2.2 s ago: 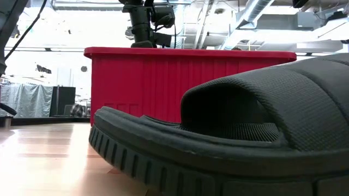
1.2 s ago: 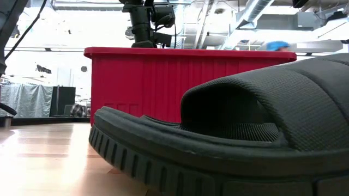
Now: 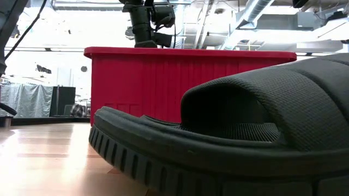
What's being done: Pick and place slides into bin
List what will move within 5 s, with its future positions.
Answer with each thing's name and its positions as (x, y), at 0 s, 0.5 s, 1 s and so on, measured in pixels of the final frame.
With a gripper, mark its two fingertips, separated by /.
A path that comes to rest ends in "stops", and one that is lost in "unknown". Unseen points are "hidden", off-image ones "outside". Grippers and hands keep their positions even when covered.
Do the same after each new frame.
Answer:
robot's left gripper: (153, 77)/(153, 77) (155, 77)/(155, 77) (154, 77)/(154, 77) (154, 77)/(154, 77) (155, 77)/(155, 77) (156, 77)/(156, 77) (157, 76)/(157, 76) (158, 73)/(158, 74) (163, 30)/(163, 29) outside outside

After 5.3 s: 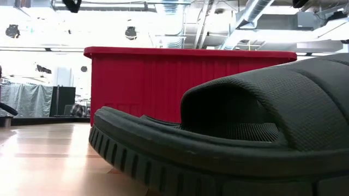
robot's left gripper: outside (79, 4)/outside (83, 19)/(80, 14) (82, 34)/(80, 30) (77, 49)/(76, 44) stops
robot's right gripper: outside outside outside outside outside (305, 38)/(305, 38) (321, 44)/(320, 46) (289, 59)/(289, 69) (310, 88)/(312, 100) (321, 109)/(323, 118) (348, 143)/(348, 148)

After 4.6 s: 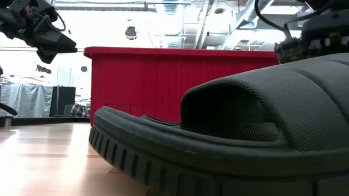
black slide sandal: (251, 133) (244, 136) (236, 139) (232, 140) stops
black slide sandal: hidden hidden hidden (254, 96) (234, 58) (221, 25) (215, 2) hidden hidden hidden hidden
robot's right gripper: (328, 117)/(329, 125) (348, 145)/(348, 149) (347, 136)/(347, 136) (323, 94)/(323, 94) (302, 46)/(302, 46) outside outside (248, 21)/(248, 21) (257, 49)/(257, 49) (246, 60)/(246, 60) (242, 68)/(242, 68)

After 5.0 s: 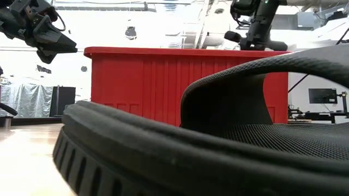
robot's right gripper: (242, 68)/(242, 68) (245, 72)/(245, 72) (246, 72)/(246, 72) (247, 73)/(248, 73) (245, 72)/(249, 74) (239, 71)/(242, 72) (218, 58)/(218, 59) (218, 46)/(218, 46) (224, 11)/(224, 11) (205, 37)/(205, 37) (197, 66)/(197, 66)

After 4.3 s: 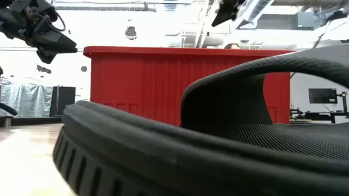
robot's right gripper: (211, 26)/(211, 26) (197, 56)/(197, 56) (194, 83)/(194, 83) (197, 104)/(197, 104) (212, 110)/(212, 110) (218, 109)/(218, 109) (204, 66)/(204, 66) (210, 16)/(210, 16) outside outside outside

